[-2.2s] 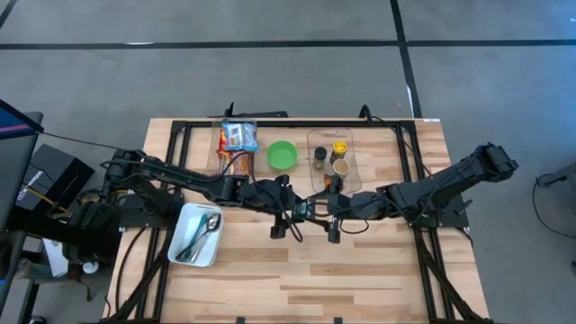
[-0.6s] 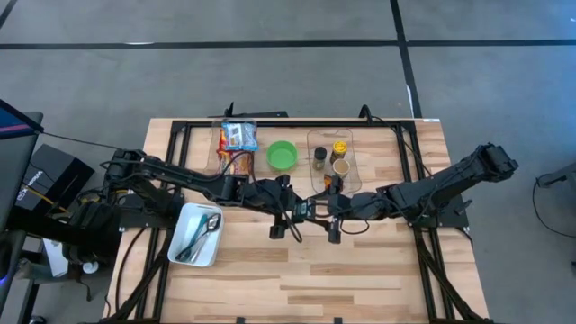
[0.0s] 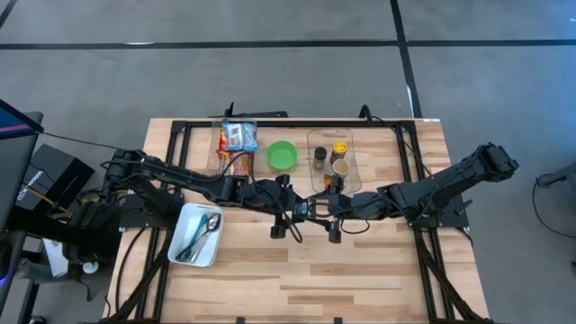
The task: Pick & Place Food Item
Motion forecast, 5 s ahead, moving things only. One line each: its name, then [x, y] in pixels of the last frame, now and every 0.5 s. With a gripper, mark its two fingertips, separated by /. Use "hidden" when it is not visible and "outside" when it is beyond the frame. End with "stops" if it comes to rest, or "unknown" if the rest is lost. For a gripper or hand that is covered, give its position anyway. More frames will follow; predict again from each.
dark green spice container: [305, 209] [305, 209] [305, 209] [305, 209] [305, 209] [305, 209] [305, 209] [308, 210] [319, 207] [335, 193] [331, 188]
robot's left gripper: [305, 200]/[304, 218] [306, 201]/[304, 220] [306, 201]/[304, 220] [306, 201]/[304, 220] [306, 201]/[304, 220] [306, 201]/[304, 220] [307, 198]/[305, 223] [302, 199]/[301, 223] [297, 188]/[297, 214] [290, 173]/[296, 198] [286, 172]/[296, 195]
robot's right gripper: [306, 218]/[308, 199] [306, 218]/[308, 199] [306, 218]/[308, 199] [306, 218]/[308, 199] [306, 218]/[307, 199] [306, 218]/[307, 199] [306, 219]/[307, 200] [308, 218]/[310, 200] [319, 217]/[322, 199] [335, 201]/[342, 185] [337, 189]/[342, 175]

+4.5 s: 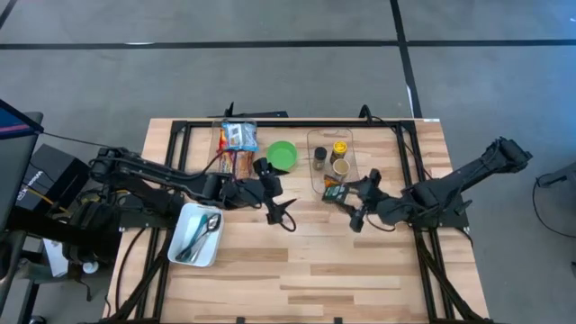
dark green spice container: [335, 193] [331, 188] [327, 183] [321, 180] stops
robot's left gripper: [290, 173]/[296, 198] [286, 172]/[296, 195] [291, 171]/[301, 194] [297, 168]/[307, 193] [300, 170]/[310, 195] [307, 169]/[317, 194] [311, 170]/[320, 193] [312, 173]/[320, 193] [310, 170]/[318, 190] stops
robot's right gripper: [335, 201]/[342, 185] [337, 189]/[342, 175] [333, 181]/[334, 171] [327, 180]/[329, 173] [325, 176]/[326, 169] [325, 177]/[326, 171] [324, 180]/[326, 174] [325, 182]/[324, 177] [328, 180]/[325, 175] stops

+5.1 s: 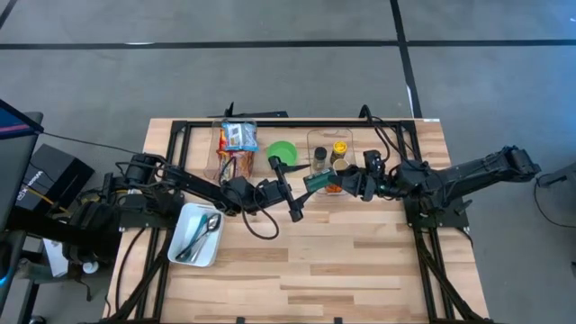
dark green spice container: [320, 181] [320, 179] [320, 178] [320, 178] [320, 176] [320, 176] [320, 176] [320, 176] [321, 176] [320, 161] [309, 145]
robot's left gripper: [311, 165]/[320, 186] [312, 168]/[319, 183] [313, 170]/[318, 181] [313, 171]/[318, 181] [313, 170]/[318, 181] [313, 171]/[318, 181] [314, 171]/[318, 181] [314, 171]/[318, 181] [314, 171]/[318, 181] [312, 157]/[317, 167] [301, 141]/[306, 151]
robot's right gripper: [328, 178]/[325, 173] [328, 177]/[325, 173] [328, 177]/[325, 173] [328, 177]/[325, 173] [328, 179]/[325, 174] [328, 180]/[325, 174] [328, 179]/[325, 174] [328, 179]/[324, 175] [329, 182]/[324, 179] [327, 196]/[323, 188] [325, 196]/[323, 188]

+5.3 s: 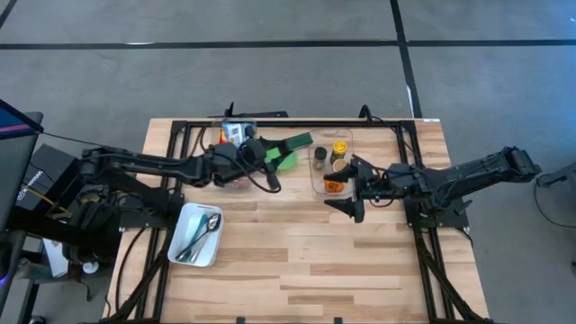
dark green spice container: [298, 141] [287, 150] [285, 152] [285, 154] [286, 154] [286, 154] [286, 154] [303, 156] [320, 151] [324, 145] [323, 154]
robot's left gripper: [289, 142]/[294, 151] [275, 151]/[279, 159] [275, 152]/[279, 160] [275, 153]/[279, 161] [275, 153]/[279, 161] [275, 153]/[279, 161] [275, 153]/[279, 161] [292, 156]/[295, 164] [310, 151]/[314, 159] [312, 143]/[316, 151] [312, 157]/[315, 164]
robot's right gripper: [324, 200]/[323, 178] [324, 197]/[323, 175] [324, 193]/[323, 178] [323, 191]/[324, 175] [323, 181]/[324, 178] [325, 187]/[325, 185] [355, 181]/[355, 179] [368, 181]/[368, 179] stops

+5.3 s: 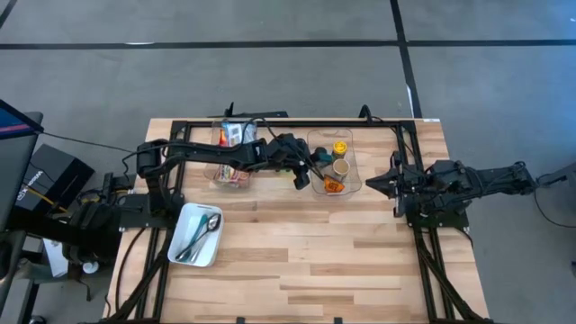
robot's right gripper: [365, 184]/[365, 182] [366, 183]/[366, 181] [367, 180]/[367, 178] [365, 155]/[365, 154] [359, 143]/[359, 143] [342, 148]/[342, 148] [330, 162]/[330, 162] [325, 164]/[326, 156] [322, 170]/[322, 157] stops

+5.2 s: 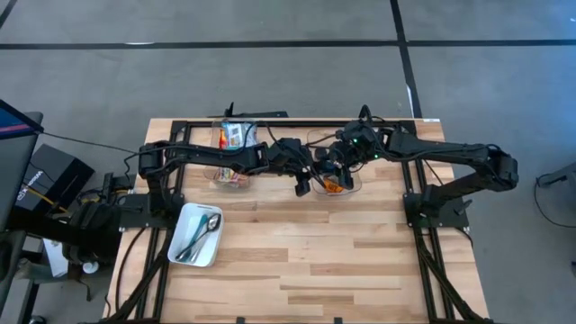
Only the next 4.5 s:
dark green spice container: [322, 167] [321, 165] [319, 163] [317, 159] [315, 157] [316, 159] [318, 161] [319, 163] stops
robot's left gripper: [318, 166]/[320, 174] [318, 166]/[320, 174] [315, 164]/[318, 177] [301, 151]/[305, 165] [287, 150]/[292, 161] [281, 148]/[285, 158] stops
robot's right gripper: [322, 172]/[322, 161] [322, 170]/[322, 164] [322, 167]/[322, 161] [320, 159]/[320, 152] [316, 159]/[316, 153] [318, 160]/[319, 155] [321, 163]/[322, 157] [321, 164]/[322, 158] [321, 167]/[322, 162] [319, 169]/[321, 163]

